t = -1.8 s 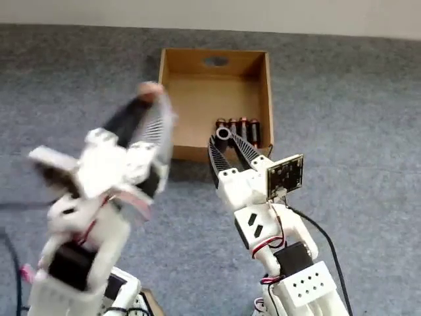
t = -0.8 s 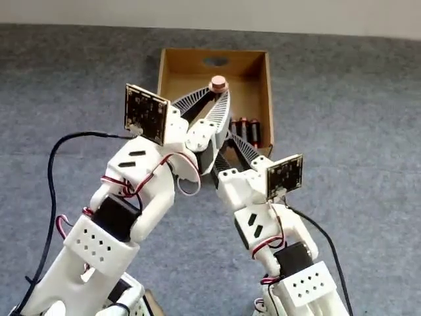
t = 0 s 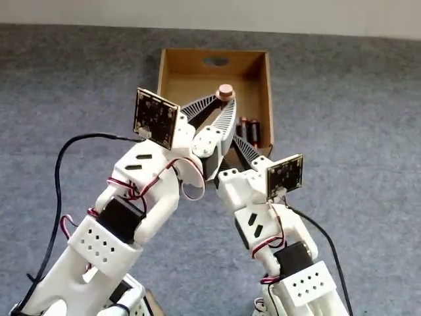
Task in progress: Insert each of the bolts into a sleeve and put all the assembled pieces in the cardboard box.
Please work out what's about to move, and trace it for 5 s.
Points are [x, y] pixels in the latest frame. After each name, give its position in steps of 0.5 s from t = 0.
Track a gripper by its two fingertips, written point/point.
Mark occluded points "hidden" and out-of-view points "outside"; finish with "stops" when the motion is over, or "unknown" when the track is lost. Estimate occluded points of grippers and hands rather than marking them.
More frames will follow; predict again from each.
orange bolt: [226, 97] [219, 106] [219, 119] [220, 133] [220, 146] hidden hidden hidden hidden [203, 130] [203, 130]
black hexagonal sleeve: hidden hidden hidden hidden [220, 150] hidden hidden hidden hidden [204, 126] [204, 126]
left gripper: [219, 95]/[234, 99] [212, 104]/[228, 108] [175, 128]/[191, 131] [137, 152]/[154, 154] [99, 176]/[117, 176] [99, 184]/[117, 184] [100, 192]/[117, 192] [100, 199]/[117, 199] stops
right gripper: [214, 138]/[234, 136] [211, 140]/[230, 138] [211, 143]/[230, 140] [210, 145]/[230, 142] [210, 148]/[230, 144] [208, 131]/[226, 128] [206, 114]/[223, 112] [205, 97]/[220, 96] [200, 115]/[215, 115] [197, 125]/[212, 127] [200, 118]/[218, 119]

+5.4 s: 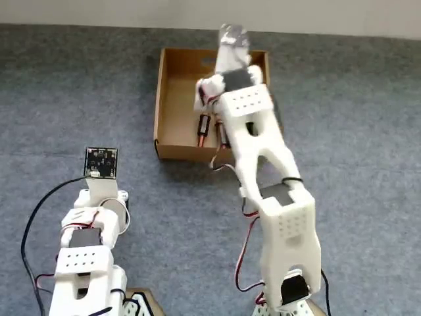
left gripper: [100, 199]/[117, 199] [100, 199]/[117, 199] [100, 201]/[116, 201] [101, 209]/[116, 209] [103, 221]/[116, 221] [118, 233]/[127, 235] [121, 238]/[128, 241] [115, 238]/[123, 240] [110, 238]/[118, 239] stops
right gripper: [209, 103]/[229, 104] [225, 101]/[245, 100] [247, 146]/[267, 144] [263, 187]/[282, 186] [268, 212]/[284, 211] [274, 228]/[285, 227] [276, 235]/[285, 234] stops

